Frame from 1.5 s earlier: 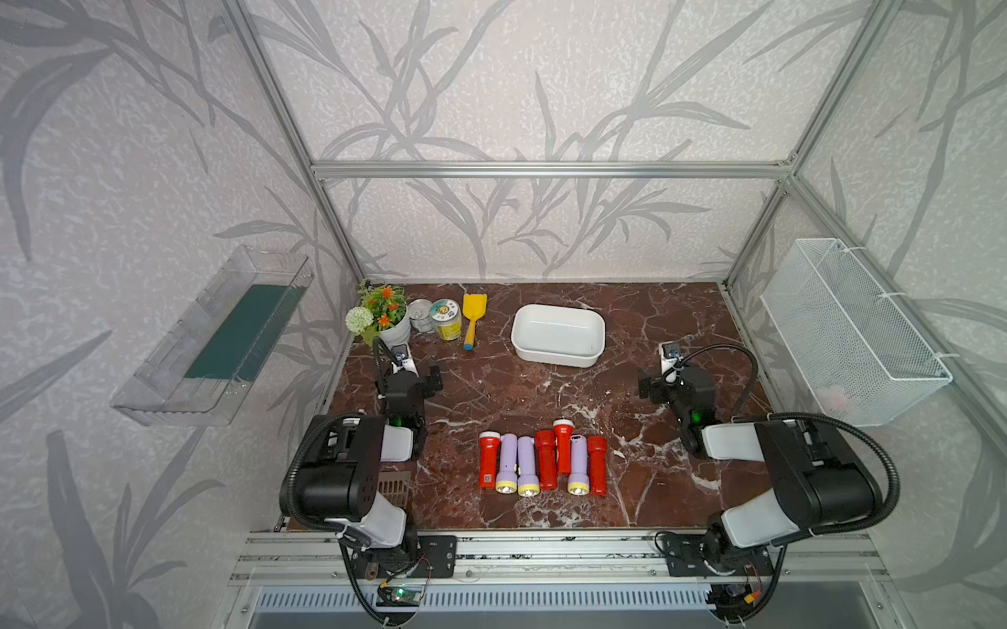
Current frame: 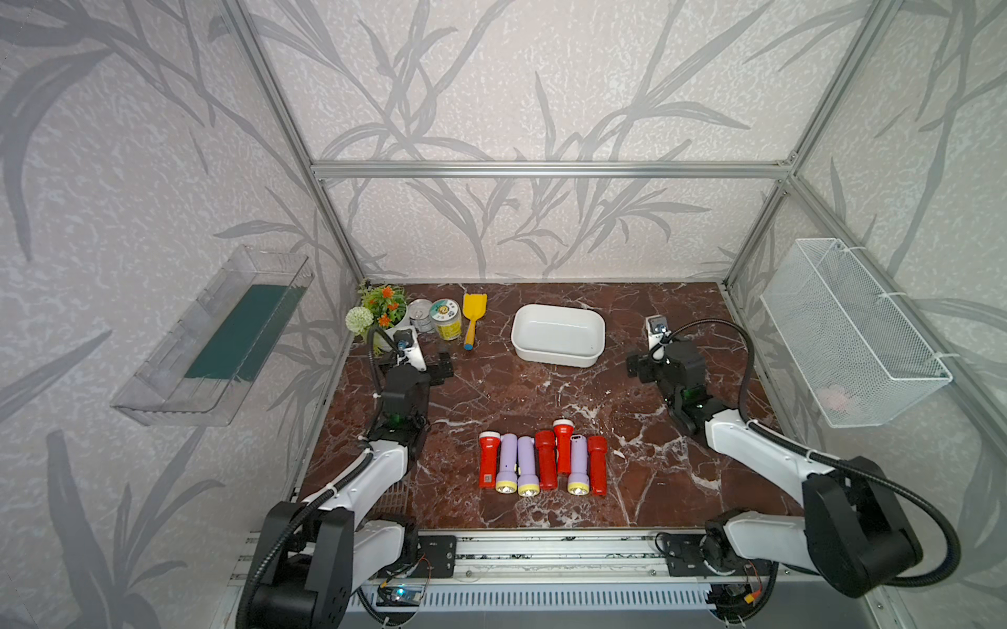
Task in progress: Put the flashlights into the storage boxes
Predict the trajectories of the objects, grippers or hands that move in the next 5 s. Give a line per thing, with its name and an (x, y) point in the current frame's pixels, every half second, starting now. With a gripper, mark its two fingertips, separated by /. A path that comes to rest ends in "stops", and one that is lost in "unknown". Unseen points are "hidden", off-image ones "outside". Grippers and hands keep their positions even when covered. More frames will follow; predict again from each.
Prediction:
left gripper: (448, 354)/(450, 374) (474, 342)/(474, 366) (500, 330)/(497, 357) (514, 334)/(512, 362) (524, 355)/(524, 382) (529, 360)/(529, 387) (529, 353)/(529, 383) (535, 342)/(534, 372) (534, 333)/(533, 363) stops
right gripper: (628, 357)/(628, 376) (620, 369)/(622, 392) (612, 381)/(616, 407) (609, 395)/(613, 424) (609, 420)/(611, 450) (606, 432)/(607, 464) (601, 438)/(601, 469) (596, 440)/(597, 469) (596, 444)/(597, 468) (595, 444)/(597, 464) (594, 439)/(595, 459)

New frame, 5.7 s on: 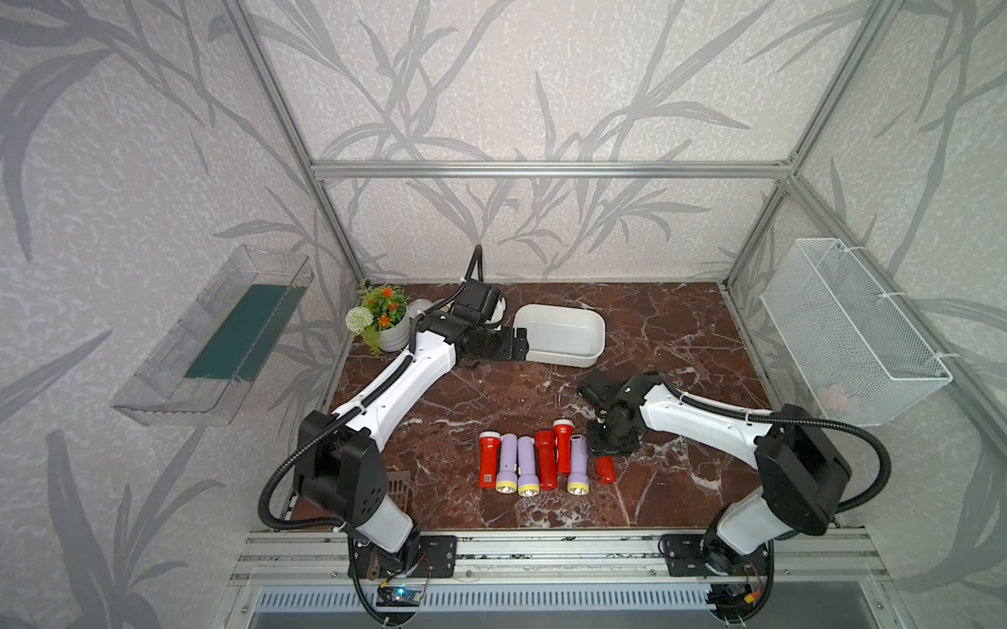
red flashlight: (603, 453) (597, 412) (593, 373) (588, 340) (581, 333) (577, 332) (577, 335) stops
left gripper: (527, 329)/(526, 359) (527, 320)/(528, 349) (533, 313)/(534, 339) (539, 307)/(540, 332) (540, 305)/(542, 331) (541, 303)/(542, 329) (539, 303)/(540, 329) (537, 307)/(538, 331) (531, 307)/(533, 331) (525, 307)/(527, 331) (524, 315)/(525, 336)
right gripper: (592, 432)/(593, 451) (587, 394)/(588, 411) (584, 357)/(585, 373) (581, 326)/(581, 341) (576, 320)/(575, 334) (573, 320)/(571, 333) (573, 322)/(571, 337) (571, 322)/(570, 340) (574, 312)/(570, 332) (579, 306)/(573, 326) (597, 324)/(590, 346)

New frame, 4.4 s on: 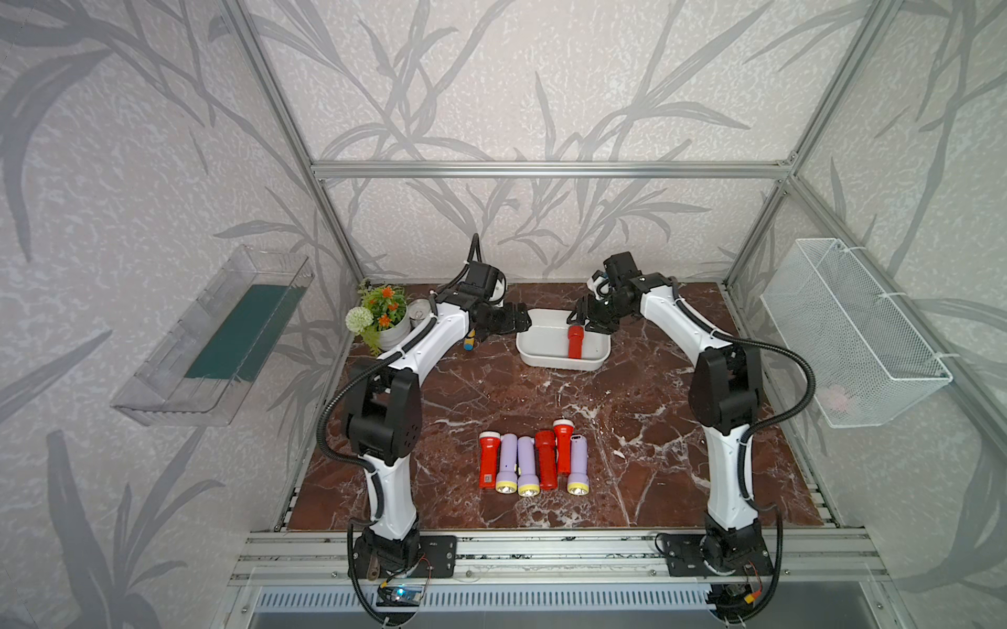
white storage box: (563, 340) (563, 340) (563, 340) (562, 340) (558, 349) (553, 362) (552, 365) stops
red flashlight: (576, 341) (576, 341) (576, 341) (575, 342) (569, 353) (563, 366) (562, 370) stops
left gripper: (526, 305)/(527, 330) (524, 314)/(525, 335) (523, 322)/(523, 340) (522, 329)/(521, 345) (518, 337)/(516, 353) (513, 347)/(510, 367) (508, 355)/(506, 379) (503, 362)/(503, 392) (496, 366)/(496, 398) stops
right gripper: (576, 302)/(570, 322) (593, 320)/(587, 342) (611, 338)/(603, 362) (623, 352)/(615, 377) (625, 358)/(618, 385) (621, 371)/(615, 399) (607, 397)/(601, 426) (593, 424)/(588, 452) (579, 438)/(578, 464) (579, 444)/(581, 466) (583, 443)/(586, 462)

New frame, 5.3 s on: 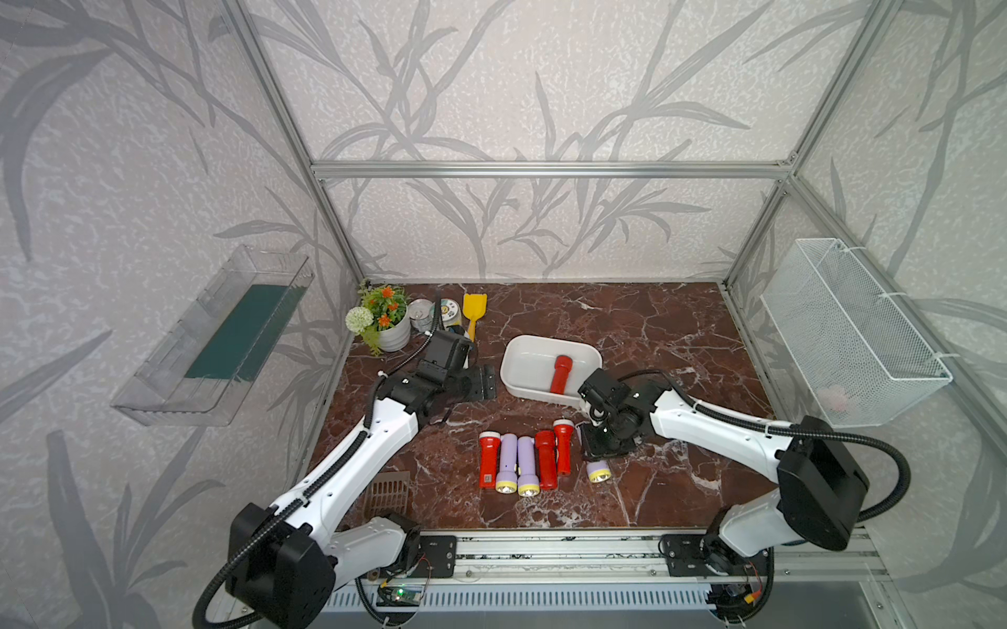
purple flashlight: (595, 453) (577, 414) (559, 374) (550, 363) (546, 365) (542, 367) stops
left gripper: (491, 368)/(491, 399) (501, 365)/(501, 397) (511, 362)/(511, 394) (516, 353)/(516, 385) (518, 349)/(518, 381) (518, 349)/(518, 381) (516, 349)/(516, 381) (514, 347)/(514, 378) (509, 363)/(509, 393) (506, 377)/(506, 408) (505, 383)/(505, 415)
right gripper: (585, 439)/(588, 458) (567, 399)/(568, 418) (548, 360)/(548, 379) (541, 350)/(540, 367) (538, 352)/(536, 368) (536, 352)/(534, 370) (536, 348)/(534, 369) (553, 346)/(549, 369) (577, 371)/(573, 397) (577, 407)/(574, 435) (567, 422)/(565, 449)

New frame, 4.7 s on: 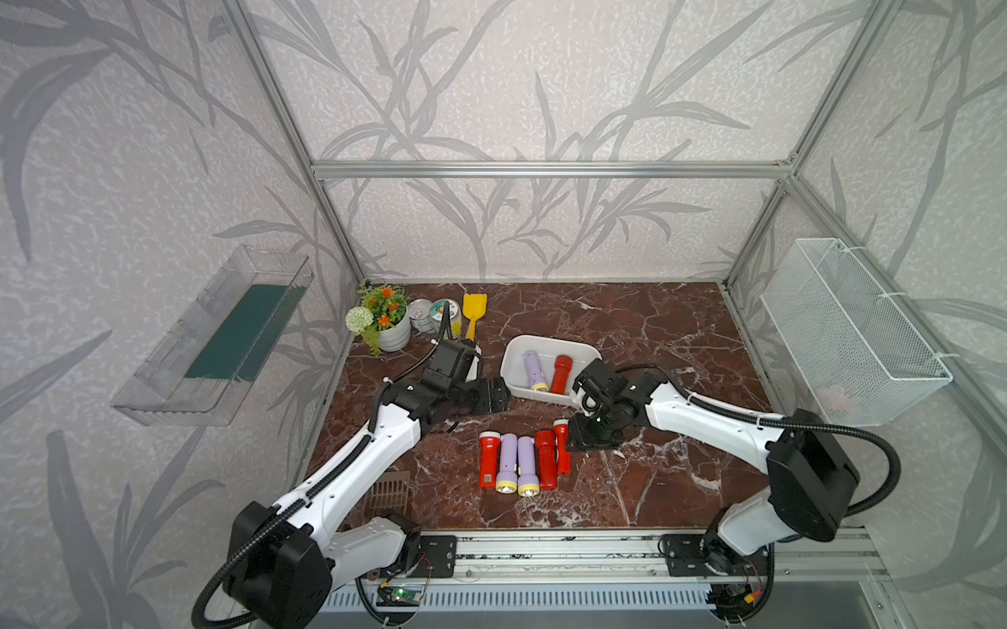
slim red flashlight with white rim: (563, 447) (563, 447) (564, 446) (569, 440) (574, 435) (578, 408) (582, 373) (580, 364) (584, 368) stops
left gripper: (505, 379)/(505, 410) (504, 385)/(504, 417) (504, 389)/(504, 422) (507, 385)/(507, 417) (510, 381)/(510, 412) (517, 367)/(517, 398) (527, 347)/(527, 377) (532, 340)/(532, 370) stops
right gripper: (571, 420)/(568, 448) (564, 424)/(563, 450) (559, 427)/(559, 450) (564, 422)/(564, 443) (568, 417)/(568, 437) (572, 392)/(570, 410) (577, 358)/(574, 376) (576, 350)/(575, 366) (577, 354)/(576, 370) (576, 352)/(575, 370) (578, 343)/(576, 365)

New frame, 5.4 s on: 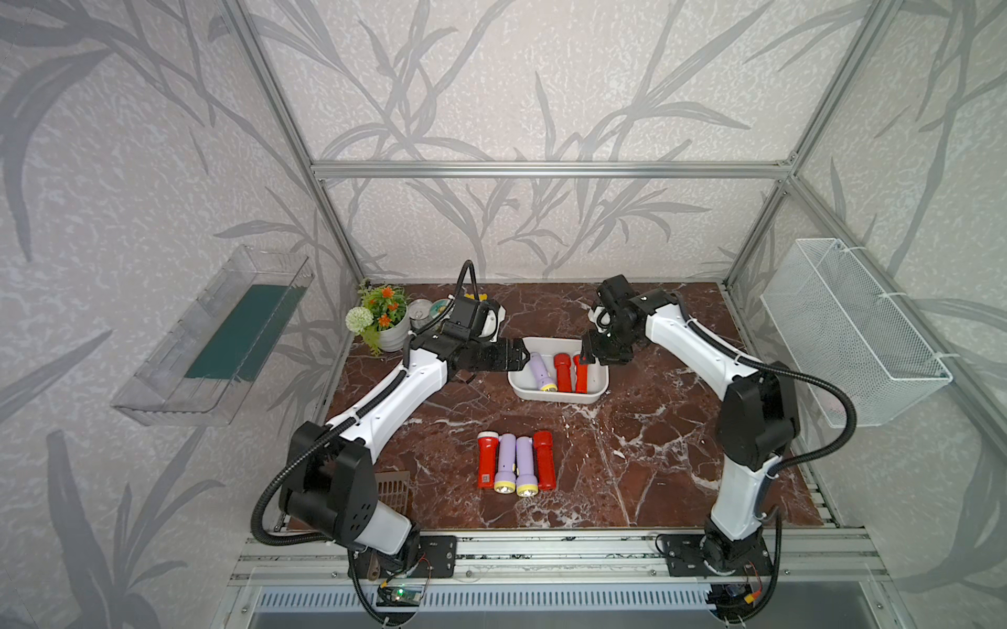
red flashlight with white rim and label: (488, 459) (488, 459) (488, 459) (488, 459) (488, 459) (488, 458) (488, 454) (488, 450) (499, 418) (521, 377) (534, 360)
left gripper: (524, 340)/(524, 370) (504, 382)/(504, 412) (493, 403)/(494, 434) (488, 421)/(490, 452) (491, 432)/(493, 461) (493, 436)/(494, 460) (494, 433)/(495, 453) (495, 429)/(495, 447) (508, 398)/(507, 417) (532, 360)/(530, 378) (546, 344)/(542, 361)
right gripper: (585, 337)/(582, 362) (576, 379)/(571, 406) (576, 395)/(570, 421) (579, 396)/(571, 423) (579, 396)/(571, 423) (579, 396)/(571, 423) (578, 396)/(571, 422) (578, 395)/(571, 422) (582, 389)/(574, 416) (596, 382)/(586, 408) (608, 378)/(599, 404)

